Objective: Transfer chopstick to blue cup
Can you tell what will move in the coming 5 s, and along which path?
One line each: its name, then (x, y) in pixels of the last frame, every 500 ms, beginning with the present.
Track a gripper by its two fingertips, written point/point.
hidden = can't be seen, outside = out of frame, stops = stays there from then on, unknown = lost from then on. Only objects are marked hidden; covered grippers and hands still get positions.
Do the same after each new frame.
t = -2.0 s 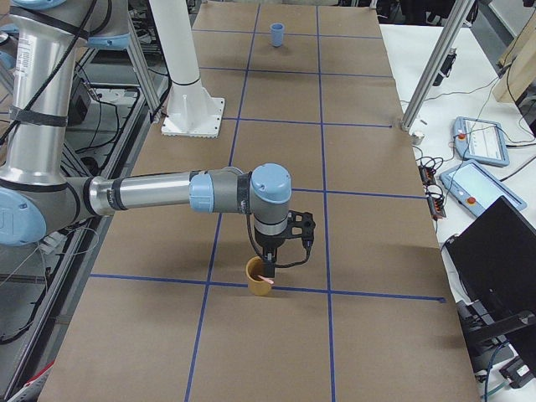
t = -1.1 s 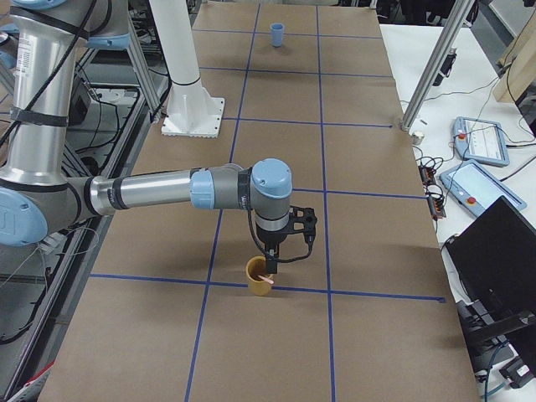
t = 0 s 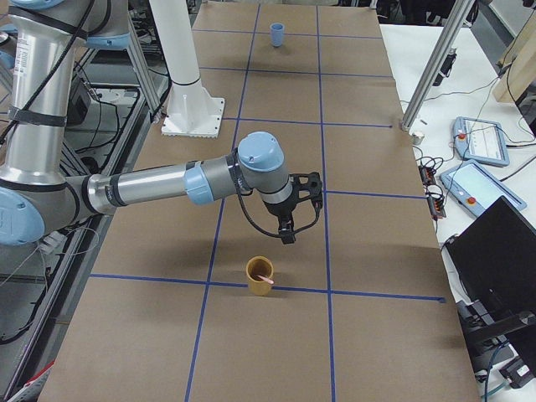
blue cup: (277, 34) (277, 34) (277, 34) (277, 34) (277, 34) (280, 35) (284, 35) (292, 54) (297, 78) (291, 101) (289, 110)
robot's left gripper: outside (292, 5)/(287, 9) (283, 15)/(279, 20) (281, 22)/(276, 27) (280, 30)/(277, 33) (281, 34)/(281, 35) (285, 34)/(285, 34) (299, 47)/(299, 47) (297, 72)/(297, 73) (290, 97)/(290, 97) (289, 105)/(289, 106)
robot's right gripper: (290, 211)/(292, 240) (292, 198)/(290, 224) (291, 198)/(289, 224) (288, 200)/(286, 226) stops

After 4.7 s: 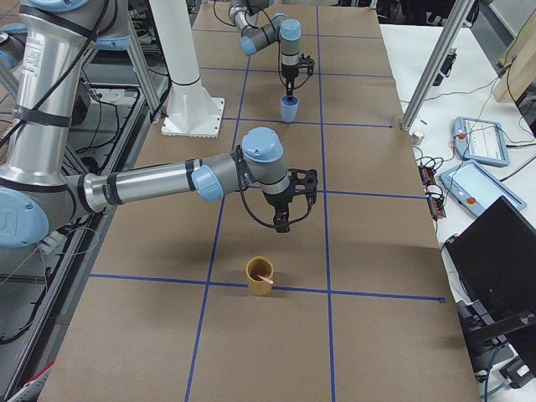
robot's left gripper: (289, 101)/(289, 102) (289, 103)/(288, 107) (297, 76)/(293, 86) (315, 39)/(307, 47) (323, 3)/(312, 10) outside/(311, 2) stops
robot's right gripper: (289, 203)/(287, 230) (289, 203)/(287, 229) (289, 202)/(288, 229) (284, 215)/(283, 242) (276, 242)/(275, 272) (265, 254)/(262, 286) (267, 269)/(263, 300) (275, 267)/(272, 289) (276, 273)/(275, 281) (277, 272)/(277, 275) (280, 258)/(280, 261)

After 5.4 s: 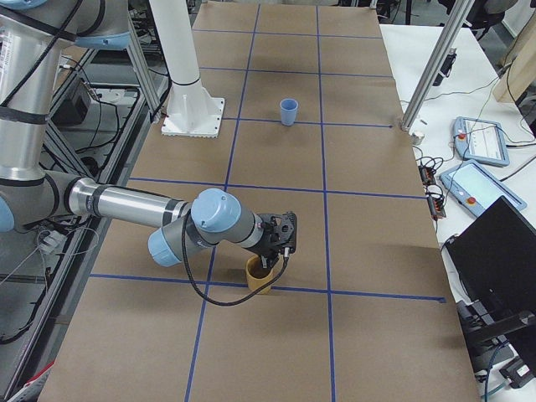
pink chopstick: (270, 263) (270, 263) (273, 266) (275, 266) (280, 247) (294, 204) (309, 162) (312, 129) (304, 105) (296, 87) (294, 93)
robot's left gripper: outside/(309, 3) outside/(308, 3) outside/(308, 3) outside/(307, 3) outside/(305, 4) outside outside outside outside stops
robot's right gripper: (282, 250)/(282, 253) (283, 249)/(283, 252) (281, 263)/(281, 267) (283, 260)/(283, 263) (283, 245)/(283, 249) (306, 224)/(306, 227) (330, 161)/(330, 163) (331, 112)/(331, 115) (312, 88)/(311, 90) (300, 86)/(299, 87) (299, 89)/(298, 90)

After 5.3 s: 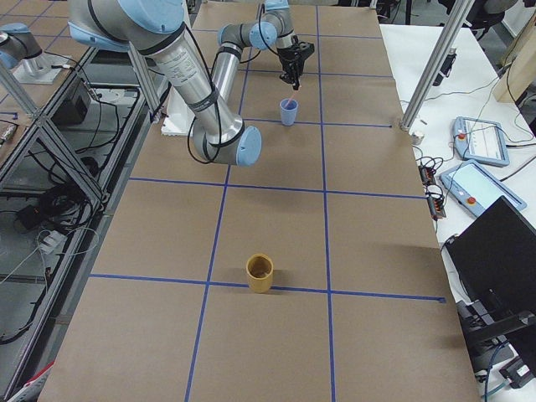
robot's right gripper: (298, 91)/(296, 92) (300, 87)/(296, 93) (320, 71)/(311, 86) (345, 103)/(343, 121) (331, 173)/(333, 196) (288, 236)/(286, 264) (273, 253)/(268, 282) (274, 252)/(268, 281) (275, 244)/(271, 273) stops

